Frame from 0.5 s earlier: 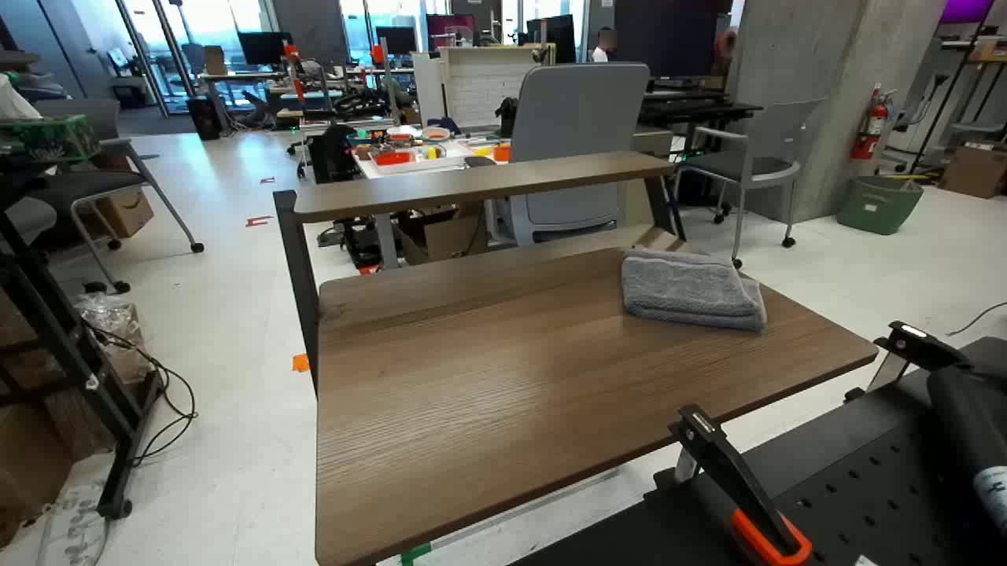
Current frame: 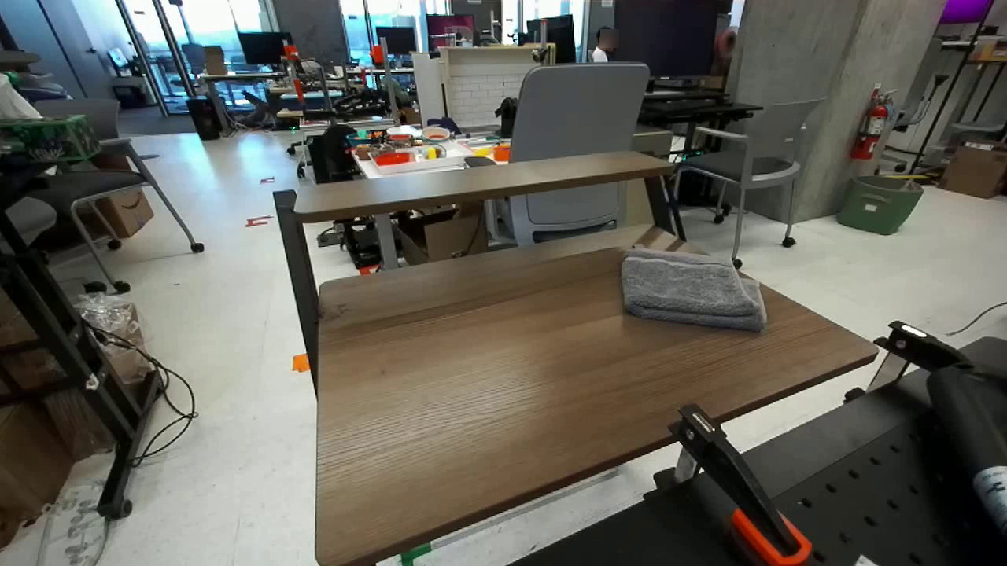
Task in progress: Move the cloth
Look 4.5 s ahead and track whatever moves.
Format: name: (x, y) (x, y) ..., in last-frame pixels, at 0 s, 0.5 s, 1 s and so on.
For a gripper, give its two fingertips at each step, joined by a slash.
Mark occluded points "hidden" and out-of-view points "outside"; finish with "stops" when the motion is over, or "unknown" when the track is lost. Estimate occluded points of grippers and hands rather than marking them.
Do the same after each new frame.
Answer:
folded gray cloth: (692, 289) (692, 289) (692, 289) (692, 289) (692, 289) (692, 289) (682, 291) (642, 298) (585, 308) (527, 319)
gripper: outside (803, 22)/outside (892, 139)/(781, 132) (894, 195)/(799, 184) (827, 217)/(748, 207) (762, 255)/(694, 247) (710, 290)/(647, 283) (652, 307)/(589, 302) (582, 322)/(518, 320) (532, 330)/(466, 331)

